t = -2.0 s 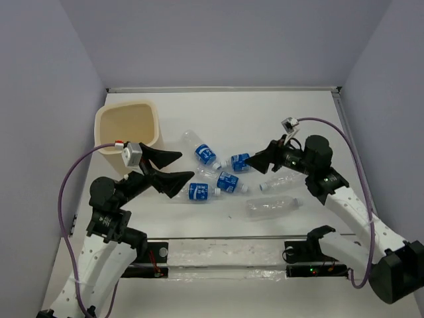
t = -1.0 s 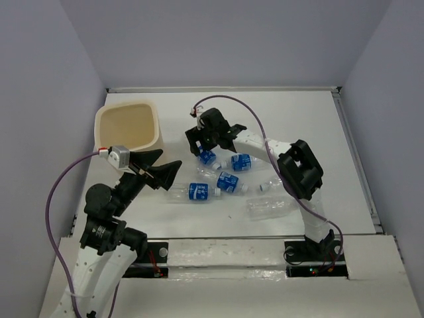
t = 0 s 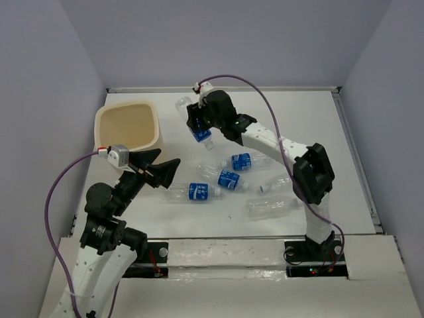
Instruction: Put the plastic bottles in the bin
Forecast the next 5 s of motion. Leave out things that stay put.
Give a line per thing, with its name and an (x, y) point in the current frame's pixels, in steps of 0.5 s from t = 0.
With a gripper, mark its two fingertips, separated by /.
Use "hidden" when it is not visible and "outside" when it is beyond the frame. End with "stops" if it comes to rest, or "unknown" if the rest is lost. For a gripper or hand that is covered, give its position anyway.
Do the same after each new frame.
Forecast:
blue-label plastic bottle: (195, 123) (180, 91) (146, 98) (127, 123) (125, 138) stops
clear unlabelled plastic bottle: (273, 207) (273, 207) (273, 207) (273, 207) (273, 207) (273, 207) (273, 207) (273, 207) (273, 206) (271, 200) (213, 126)
robot's left gripper: (161, 148)/(180, 157) (160, 148)/(180, 157) (159, 149)/(178, 157) (159, 149)/(178, 158) (166, 152)/(182, 156) (194, 172)/(210, 176) (246, 183)/(261, 200) (269, 193)/(279, 212) (271, 206)/(279, 225) (261, 202)/(268, 217) (207, 130)/(224, 135)
robot's right gripper: (188, 122)/(200, 116) (172, 89)/(184, 82) (129, 91)/(138, 83) (127, 109)/(139, 99) (184, 126)/(192, 119) (240, 151)/(249, 148) (286, 139)/(296, 138) (292, 147)/(302, 146) (285, 149)/(297, 148) (284, 151)/(296, 149) (272, 153)/(284, 148)

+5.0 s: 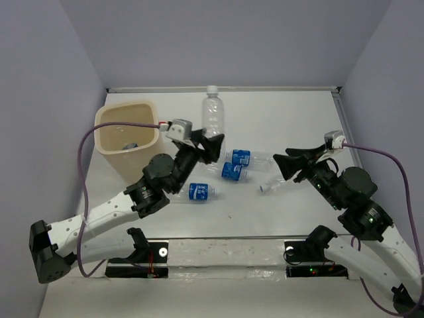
clear unlabelled plastic bottle: (213, 126) (125, 84) (132, 110) (139, 137) (142, 138) stops
blue-label plastic bottle: (191, 192) (191, 192) (191, 193) (191, 195) (185, 183) (175, 146) (146, 106) (129, 120) (124, 139) stops
robot's left gripper: (207, 130)/(223, 135) (124, 94)/(140, 85) (107, 117)/(129, 108) (102, 114)/(129, 104) (116, 116)/(143, 112) (130, 131)/(152, 135) (114, 145)/(135, 148) (113, 146)/(134, 147) (156, 136)/(176, 139) (207, 162)/(226, 160) (204, 171)/(222, 160)
robot's right gripper: (272, 153)/(283, 148) (233, 167)/(242, 160) (194, 189)/(204, 174) (182, 200)/(190, 182) (175, 206)/(180, 191) (164, 161)/(175, 144) (123, 102)/(137, 89) (115, 120)/(129, 106) (195, 110)/(206, 103) (257, 164)/(259, 164) (261, 173)/(268, 172)

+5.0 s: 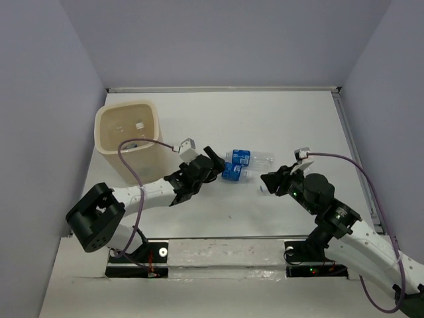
blue-label plastic bottle: (125, 138) (121, 136) (117, 134) (116, 134) (116, 134) (116, 134) (116, 134) hidden hidden hidden hidden
clear unlabelled plastic bottle: (143, 139) (139, 137) (134, 135) (134, 135) (134, 135) (134, 135) (134, 135) hidden hidden (134, 135) (134, 135)
blue-label plastic bottle: (124, 139) (121, 137) (116, 135) (115, 135) (115, 135) (115, 135) (115, 135) hidden hidden hidden (115, 135)
blue-label plastic bottle: (225, 170) (225, 170) (225, 168) (224, 169) (218, 174) (213, 179) (194, 149) (119, 103) (94, 106) hidden (111, 133)
blue-label plastic bottle: (250, 158) (250, 158) (250, 158) (250, 158) (250, 158) (250, 158) (249, 160) (250, 165) (241, 151) (230, 144) (185, 125)
beige bin: (131, 140) (128, 138) (123, 136) stops
robot's left gripper: (204, 171)/(222, 160) (203, 170)/(220, 159) (203, 167)/(217, 156) (205, 165)/(215, 158) (202, 167)/(218, 158) (200, 169)/(214, 163) (181, 138)/(196, 132) (95, 99)/(111, 84) (77, 102)/(94, 88) (89, 101)/(115, 85) (102, 139)/(125, 133)
robot's right gripper: (261, 173)/(267, 172) (255, 181)/(261, 179) (253, 184)/(259, 182) (250, 186)/(258, 182) (235, 167)/(250, 160) (236, 154)/(253, 144) (232, 161)/(245, 148) (232, 159)/(243, 149) (228, 145)/(238, 136) (218, 139)/(227, 130) (171, 120)/(179, 109)

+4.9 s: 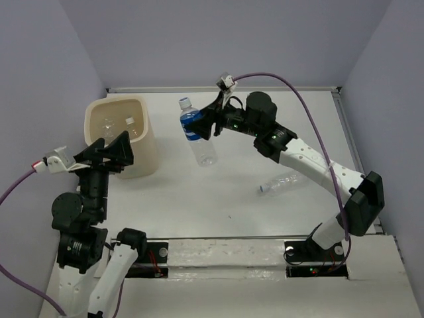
blue-label plastic bottle: (197, 132) (138, 100) (123, 113) stops
clear unlabelled plastic bottle: (287, 182) (287, 182) (287, 182) (287, 182) (287, 182) (287, 182) (287, 182) (288, 181) (277, 167) (216, 99) hidden
robot's left gripper: (103, 135)/(127, 128) (104, 143)/(127, 144) (114, 148)/(135, 152) (135, 135)/(155, 140) (190, 134)/(206, 140) (248, 155)/(268, 167) (291, 166)/(307, 183) (296, 170)/(308, 187) (288, 162)/(299, 175) (180, 59)/(202, 59) (92, 69)/(112, 60)
robot's right gripper: (186, 125)/(194, 115) (126, 91)/(135, 80) (112, 110)/(125, 97) (139, 107)/(150, 93) (245, 135)/(245, 135) (333, 144)/(336, 145) (333, 153)/(344, 156) (331, 155)/(343, 157) (326, 156)/(339, 156) (311, 154)/(324, 154) (282, 157)/(296, 154)

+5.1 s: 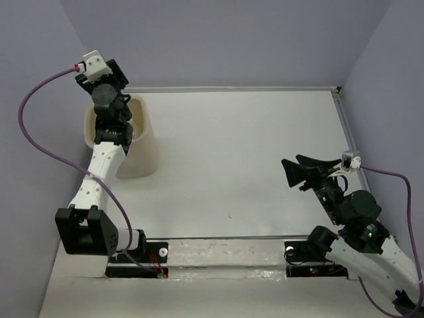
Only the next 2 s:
blue-label plastic bottle: (120, 113) (108, 119) (108, 122) (114, 119) (114, 120)
robot's left gripper: (91, 72)/(110, 63) (102, 108)/(118, 99) (110, 101)/(134, 89) (110, 104)/(134, 92) (171, 131)/(190, 141)
robot's right gripper: (281, 158)/(294, 154) (275, 162)/(287, 158) (270, 165)/(285, 158) (269, 164)/(278, 160) (272, 159)/(287, 154)

